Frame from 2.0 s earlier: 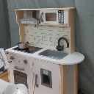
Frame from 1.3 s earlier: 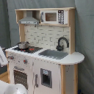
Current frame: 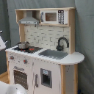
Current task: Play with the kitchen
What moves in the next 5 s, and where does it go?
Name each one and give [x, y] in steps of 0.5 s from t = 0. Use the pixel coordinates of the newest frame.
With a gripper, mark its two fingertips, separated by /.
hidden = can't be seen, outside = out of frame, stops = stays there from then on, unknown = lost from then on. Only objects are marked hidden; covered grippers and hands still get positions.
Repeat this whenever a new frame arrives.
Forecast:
white robot gripper: [2, 31]/[7, 41] [4, 28]/[8, 38] [6, 26]/[9, 36] [8, 26]/[9, 37] [11, 27]/[10, 38] [13, 29]/[11, 39] [15, 30]/[11, 40] [15, 31]/[12, 40] [16, 32]/[12, 40] [19, 34]/[14, 42] [21, 37]/[16, 44]

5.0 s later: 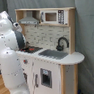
white robot gripper: [21, 37]/[16, 44] [23, 38]/[17, 44] [24, 40]/[18, 45] [24, 41]/[18, 45] [23, 41]/[17, 46] [23, 41]/[17, 45] [23, 41]/[16, 45] [22, 40]/[15, 45] [22, 40]/[15, 44] [23, 42]/[16, 45] [24, 44]/[17, 45]

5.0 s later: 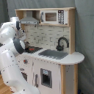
small steel pot: [23, 45] [23, 45] [23, 45] [24, 44] [23, 42] [23, 42] hidden hidden hidden hidden hidden
white robot gripper: [24, 44]/[17, 45] [25, 45]/[18, 46] [24, 45]/[20, 46] [22, 44]/[21, 45] [21, 42]/[20, 43] [19, 42]/[18, 42] [16, 41]/[15, 42] [12, 41]/[12, 41] [11, 41]/[10, 41] [10, 41]/[9, 41] [11, 41]/[10, 41]

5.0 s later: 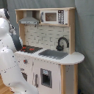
white robot gripper: [11, 41]/[10, 41] [12, 42]/[11, 42] [13, 43]/[12, 44] [13, 46]/[12, 46] [14, 48]/[13, 48] [14, 49]/[14, 50] [15, 51]/[14, 51] [16, 52]/[15, 52] [17, 52]/[16, 53] [18, 53]/[18, 53] [21, 52]/[20, 52]

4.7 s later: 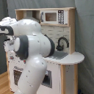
white robot gripper: [19, 52]/[18, 53] [22, 52]/[21, 52] [24, 51]/[23, 51] [28, 50]/[27, 51] [35, 49]/[34, 50] [41, 49]/[41, 50] [45, 50]/[44, 50] [47, 50]/[46, 50] [48, 50]/[47, 50] [49, 50]/[48, 50] [50, 51]/[49, 51]

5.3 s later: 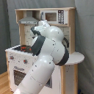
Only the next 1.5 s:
white robot gripper: [51, 51]/[50, 51] [50, 53]/[50, 53] [51, 53]/[48, 54] [52, 53]/[48, 54]

